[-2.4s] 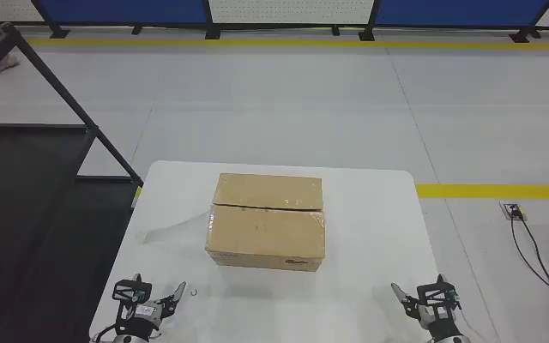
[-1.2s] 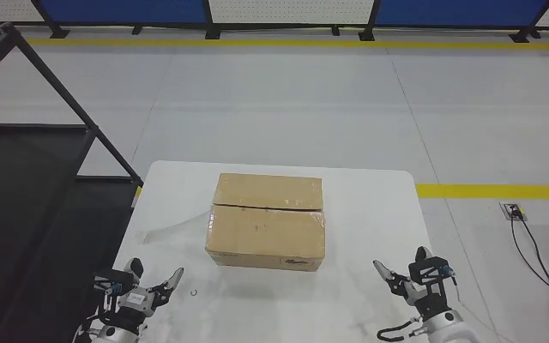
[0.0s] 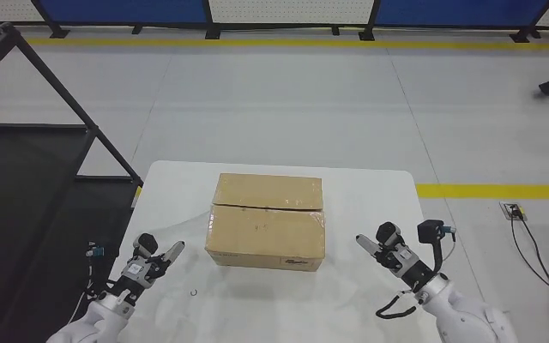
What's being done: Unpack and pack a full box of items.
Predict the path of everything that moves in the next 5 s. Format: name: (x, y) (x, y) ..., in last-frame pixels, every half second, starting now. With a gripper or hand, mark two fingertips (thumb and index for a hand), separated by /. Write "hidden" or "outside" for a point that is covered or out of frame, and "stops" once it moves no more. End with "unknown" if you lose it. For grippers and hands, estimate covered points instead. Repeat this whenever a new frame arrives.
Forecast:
robot's left gripper: (148, 236)/(184, 244) (172, 217)/(199, 224) (178, 216)/(203, 222) (180, 216)/(190, 219) (184, 219)/(192, 223) (190, 210)/(188, 215) (209, 240)/(207, 256) (211, 247)/(211, 262) (216, 264)/(219, 280) (219, 265)/(223, 282) (220, 265)/(223, 282)
robot's right gripper: (357, 239)/(383, 227) (343, 222)/(354, 209) (338, 220)/(349, 210) (332, 215)/(334, 210) (333, 216)/(323, 212) (336, 250)/(316, 231) (326, 289)/(312, 260) (328, 282)/(316, 259) (337, 241)/(320, 230) (335, 221)/(320, 222) (337, 198)/(322, 220)

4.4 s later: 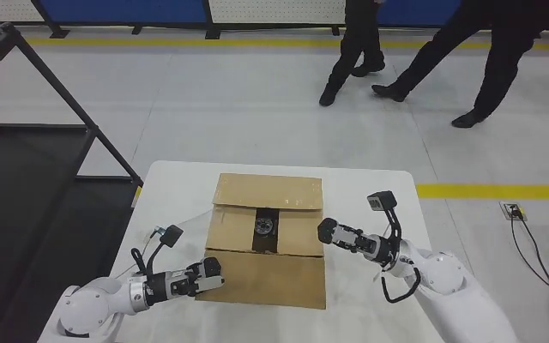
hand on the left: outside outside outside outside outside outside (466, 26)/(461, 30) (430, 24)/(425, 28) (423, 26)/(418, 31) (405, 32)/(401, 37) (390, 35)/(386, 41)
hand on the right: outside outside outside outside outside outside outside (514, 58)/(507, 67) (479, 73)/(472, 81) (455, 79)/(448, 87) (457, 71)/(450, 80)
robot's left gripper: (218, 265)/(222, 282) (220, 265)/(223, 282) (223, 266)/(228, 283) (225, 268)/(230, 285) (225, 268)/(229, 285) (225, 267)/(230, 283) (226, 270)/(232, 287) (228, 274)/(234, 290) (231, 279)/(237, 296) (232, 278)/(239, 298) (196, 245)/(192, 255)
robot's right gripper: (336, 233)/(320, 227) (337, 198)/(322, 220) (327, 191)/(317, 220) (321, 177)/(313, 206) (318, 151)/(311, 178) (318, 150)/(311, 177) (316, 131)/(314, 161) (305, 134)/(312, 161) (300, 141)/(312, 168) (303, 139)/(314, 166) (294, 139)/(295, 161)

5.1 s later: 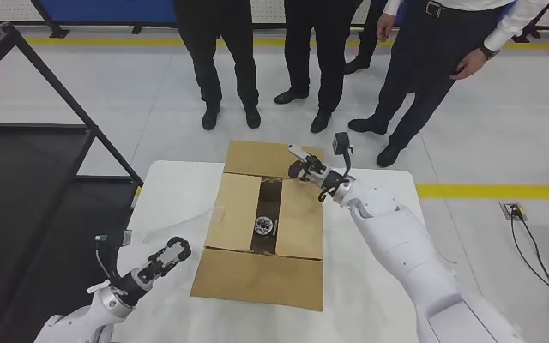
hand on the left: (387, 36)/(383, 41) (392, 33)/(389, 38) stops
robot's left gripper: (186, 242)/(181, 246) (186, 241)/(186, 238) (198, 239)/(208, 235) (210, 244)/(221, 244) (207, 246)/(216, 248) (196, 248)/(201, 247) (196, 249)/(202, 251) (191, 248)/(216, 264) (198, 237)/(237, 255) (192, 227)/(234, 238) (166, 230)/(206, 232)
robot's right gripper: (291, 146)/(292, 168) (287, 152)/(289, 173) (271, 173)/(278, 187) (270, 176)/(279, 191) (254, 198)/(275, 210) (245, 204)/(265, 217) (244, 197)/(258, 210) (233, 186)/(247, 199) (220, 184)/(234, 196) (210, 195)/(226, 201) (214, 192)/(227, 195)

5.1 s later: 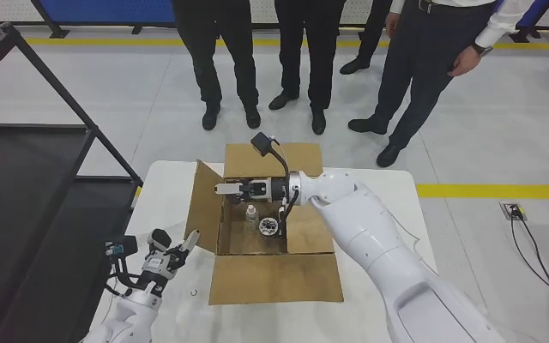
robot's left gripper: (160, 231)/(199, 231) (147, 241)/(183, 235) (158, 251)/(194, 243) (158, 247)/(194, 239) (152, 235)/(189, 230) (137, 224)/(163, 223) (187, 232)/(194, 242) (236, 238)/(252, 244) (252, 232)/(266, 229) (264, 216)/(288, 202) (269, 222)/(294, 209)
robot's right gripper: (217, 189)/(229, 192) (249, 180)/(262, 183) (288, 174)/(295, 181) (301, 182)/(308, 194) (309, 182)/(319, 196) (323, 182)/(334, 200) (314, 195)/(327, 210) (318, 191)/(329, 206) (318, 191)/(328, 204) (332, 203)/(338, 210) (335, 209)/(339, 212)

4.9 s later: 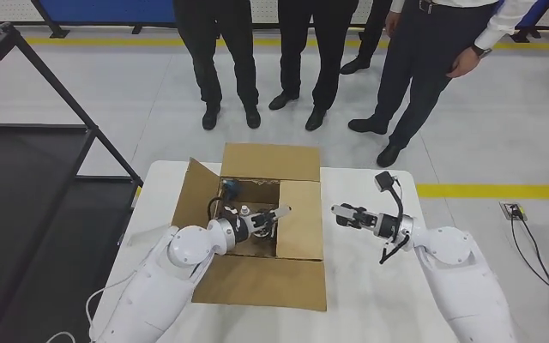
robot's left gripper: (266, 220)/(291, 207) (279, 222)/(302, 209) (289, 215)/(310, 206) (323, 222)/(347, 220) (329, 229)/(356, 230) (338, 239)/(372, 241) (335, 242)/(365, 250) (330, 236)/(359, 247) (263, 211)/(281, 219) (203, 214)/(210, 221) (190, 220)/(192, 228)
robot's right gripper: (333, 209)/(338, 212) (341, 212)/(343, 214) (349, 214)/(350, 213) (386, 234)/(379, 227) (393, 231)/(383, 226) (405, 217)/(386, 215) (384, 195)/(371, 204) (366, 199)/(360, 209) (355, 206)/(355, 216) (331, 212)/(343, 222) (323, 203)/(340, 208)

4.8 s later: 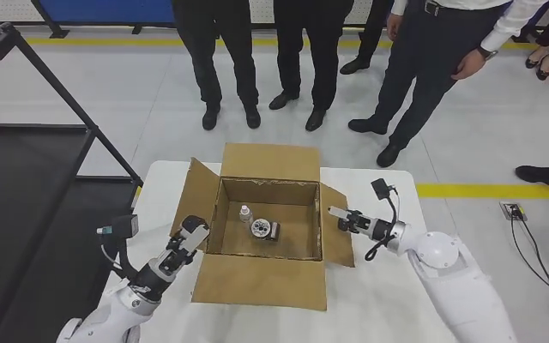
robot's left gripper: (201, 219)/(205, 229) (175, 229)/(174, 233) (167, 235)/(164, 237) (164, 235)/(157, 231) (138, 241)/(120, 234) (142, 241)/(124, 232) (139, 239)/(121, 228) (140, 246)/(120, 236) (144, 252)/(127, 242) stops
robot's right gripper: (329, 209)/(341, 219) (289, 210)/(322, 202) (276, 209)/(311, 199) (264, 213)/(302, 193) (257, 225)/(288, 194) (249, 223)/(279, 192) (242, 231)/(269, 195) (237, 233)/(263, 196) (231, 231)/(255, 201) (239, 223)/(246, 214) (242, 221)/(248, 213)

